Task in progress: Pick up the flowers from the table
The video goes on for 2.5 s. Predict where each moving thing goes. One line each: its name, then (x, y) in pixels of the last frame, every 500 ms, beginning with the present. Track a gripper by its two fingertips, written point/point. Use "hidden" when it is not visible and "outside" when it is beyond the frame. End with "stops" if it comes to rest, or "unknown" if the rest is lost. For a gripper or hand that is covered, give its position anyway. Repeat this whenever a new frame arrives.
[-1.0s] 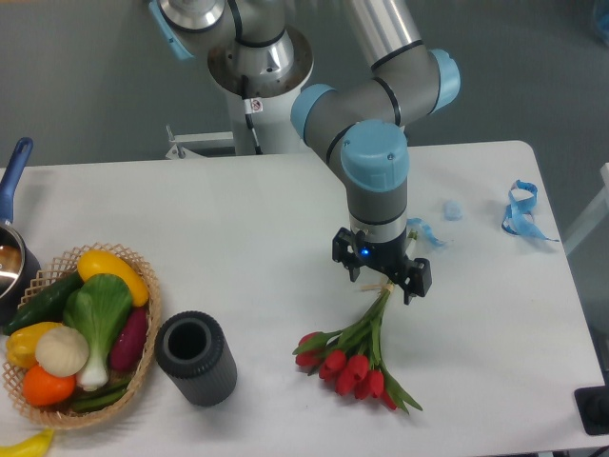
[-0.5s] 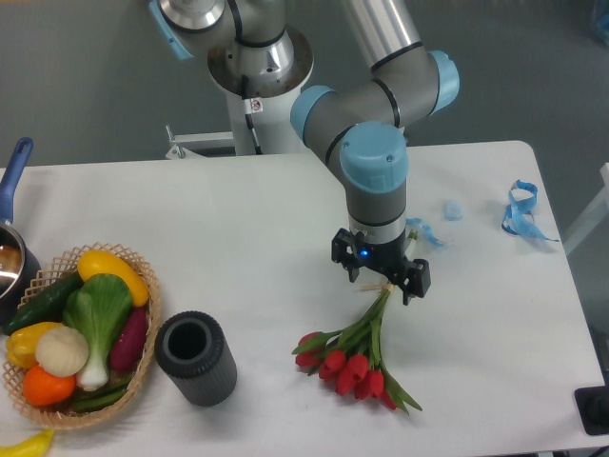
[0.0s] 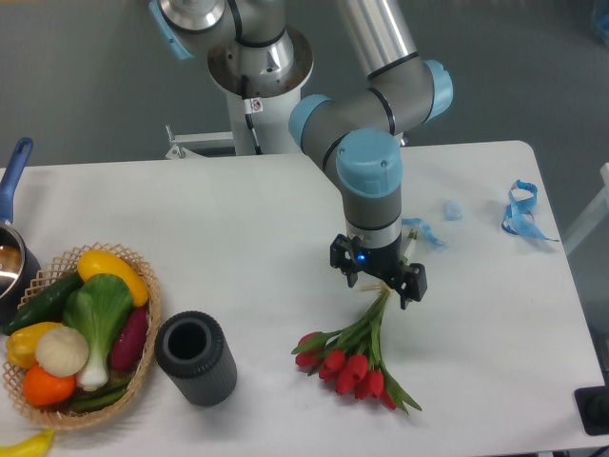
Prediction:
red tulip bouquet: (364, 340) (364, 340) (358, 337) (353, 334) (353, 329) (376, 319)
gripper: (404, 303)/(356, 283) (394, 311)/(348, 290) (387, 317)/(344, 295) (375, 314)/(357, 305) (370, 310)/(367, 308) (399, 293)/(395, 292)

